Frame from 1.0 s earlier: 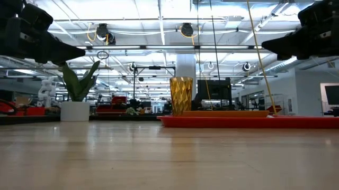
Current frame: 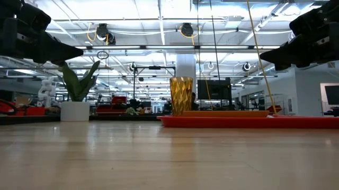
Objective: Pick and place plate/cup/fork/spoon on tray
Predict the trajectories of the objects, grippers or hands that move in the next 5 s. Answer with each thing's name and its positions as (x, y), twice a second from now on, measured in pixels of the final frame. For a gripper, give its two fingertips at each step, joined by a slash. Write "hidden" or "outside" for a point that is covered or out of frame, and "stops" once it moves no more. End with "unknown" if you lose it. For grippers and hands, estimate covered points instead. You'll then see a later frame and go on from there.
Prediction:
robot's left gripper: (83, 52)/(82, 51) (81, 48)/(80, 47) (81, 44)/(80, 44) (83, 46)/(82, 46) stops
robot's right gripper: (266, 61)/(266, 61) (267, 51)/(266, 52) stops

